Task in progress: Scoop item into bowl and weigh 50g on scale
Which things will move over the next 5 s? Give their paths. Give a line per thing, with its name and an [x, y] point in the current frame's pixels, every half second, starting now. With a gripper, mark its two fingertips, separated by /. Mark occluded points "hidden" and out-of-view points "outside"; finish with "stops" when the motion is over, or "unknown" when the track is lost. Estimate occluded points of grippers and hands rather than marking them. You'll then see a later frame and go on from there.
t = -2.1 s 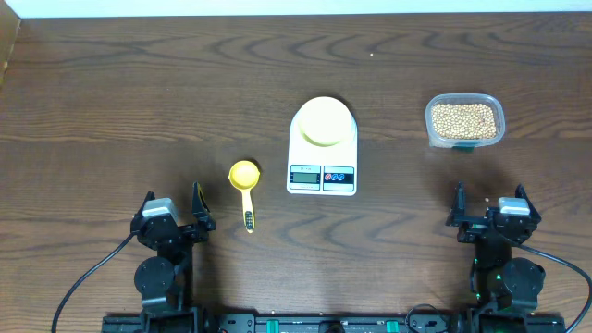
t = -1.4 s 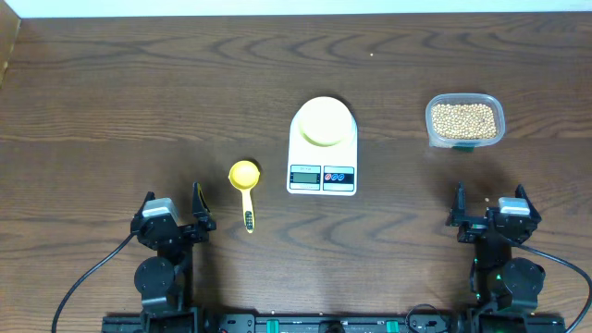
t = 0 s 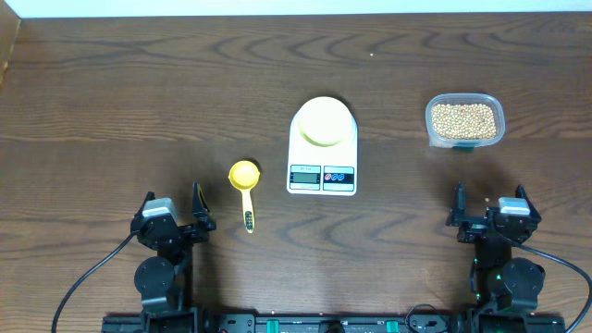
robot's left gripper: [154, 192]/[196, 185] [154, 192]/[196, 185] [154, 192]/[196, 185] [154, 192]/[196, 185] [154, 192]/[196, 185] [154, 193]/[196, 185] [141, 183]/[186, 174] [137, 148]/[182, 139] [146, 132]/[189, 123] [157, 133]/[198, 122] [163, 137]/[202, 127]

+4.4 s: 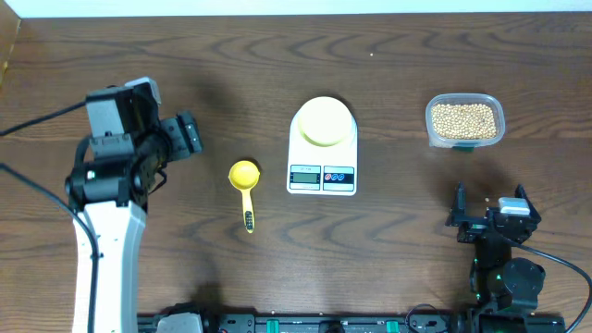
robot's left gripper: [154, 133]/[195, 122] [163, 137]/[202, 127] [163, 138]/[202, 127] [170, 139]/[209, 129] [184, 143]/[222, 134] [193, 139]/[230, 134] [194, 141]/[232, 137] [199, 153]/[235, 149] [201, 161]/[236, 157] [203, 163]/[238, 162] [207, 160]/[242, 162]

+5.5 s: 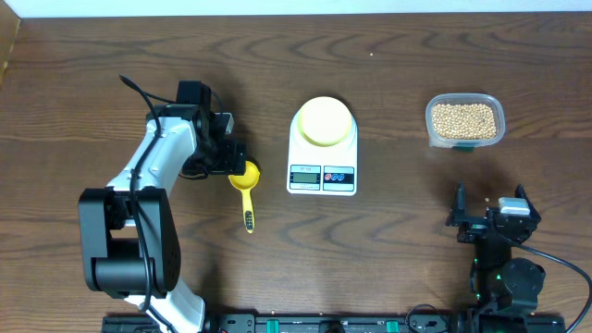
yellow measuring scoop: [245, 187] [245, 187] [245, 187] [245, 187] [246, 186] [246, 183] [244, 173] [244, 170] [242, 167] [235, 142] [227, 126]
robot's left gripper: [210, 167]/[244, 169] [211, 171]/[245, 172] [213, 175]/[246, 176] [213, 175]/[246, 176] [205, 174]/[239, 175] [205, 171]/[237, 172] [220, 171]/[222, 171] [221, 168]/[222, 168] [220, 158]/[221, 158] [206, 124]/[208, 124] [198, 113]/[200, 113]

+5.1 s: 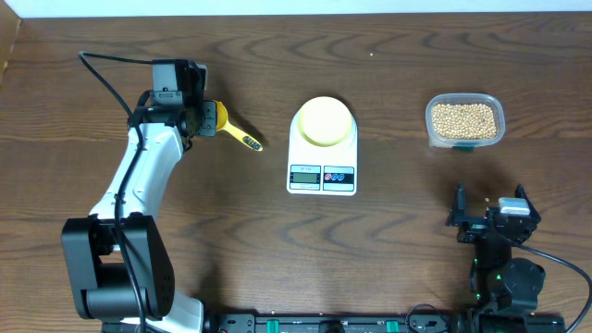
yellow measuring scoop: [226, 123] [224, 112] [223, 93] [219, 57] [213, 35] [213, 35] [213, 35] [212, 32] [213, 29] [226, 25] [255, 19]
robot's left gripper: [198, 113]/[200, 113] [197, 102]/[199, 103] [194, 81]/[196, 81] [187, 47]/[189, 46] [184, 35]/[186, 35] [184, 35]/[186, 34] [184, 35]/[186, 34] [183, 31]/[185, 31] [183, 30]/[184, 30] [197, 29]/[198, 29] [229, 18]/[231, 18]
robot's right gripper: [460, 184]/[515, 187] [460, 184]/[515, 187] [460, 184]/[515, 187] [463, 180]/[520, 184] [469, 175]/[526, 180] [482, 167]/[545, 172] [476, 116]/[540, 113] [446, 44]/[498, 29] [428, 41]/[448, 20] [430, 30]/[447, 9] [417, 29]/[430, 13]

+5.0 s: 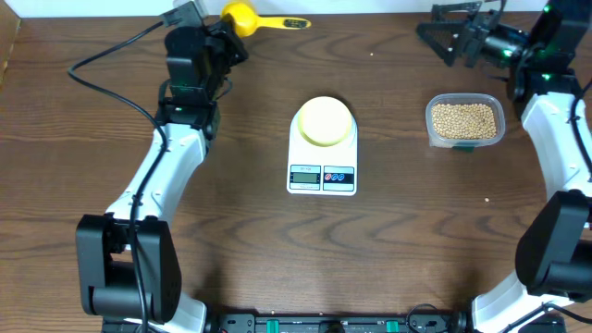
yellow measuring scoop: [255, 19] [288, 17] [314, 22] [317, 20] [320, 18] [320, 18] [345, 12] [387, 0] [418, 0] [425, 1] [445, 0]
robot's left gripper: [229, 18]/[231, 18] [263, 15]/[265, 14] [289, 19]/[290, 18] [292, 17]/[293, 16] [295, 17]/[296, 17] [295, 17]/[296, 17] [282, 25]/[309, 8] [282, 24]/[309, 8] [249, 19]/[280, 7] [227, 24]/[258, 9] [220, 24]/[250, 7]
robot's right gripper: [417, 29]/[430, 13] [390, 37]/[402, 18] [372, 41]/[383, 22] [343, 42]/[353, 23] [345, 30]/[352, 19] [349, 21]/[350, 19] [350, 19]/[350, 19] outside [442, 5]/[442, 5] [445, 4]/[445, 4] [464, 0]/[464, 0]

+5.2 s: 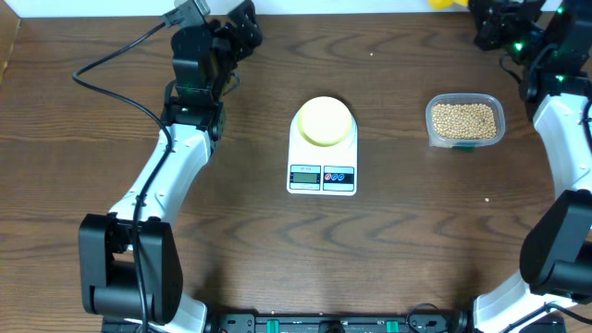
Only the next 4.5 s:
robot's left gripper: [217, 17]/[248, 1] [223, 29]/[255, 15] [227, 58]/[262, 48] [252, 64]/[287, 67] [278, 86]/[312, 103] [299, 113]/[328, 141] [306, 127]/[336, 153] [306, 123]/[339, 144] stops
robot's right gripper: outside [488, 1]/[488, 1] [483, 6]/[483, 6] [481, 3]/[481, 3] [483, 2]/[483, 2] [482, 2]/[482, 2] [480, 5]/[480, 5] [481, 3]/[481, 3] [479, 9]/[479, 9] [479, 9]/[479, 9]

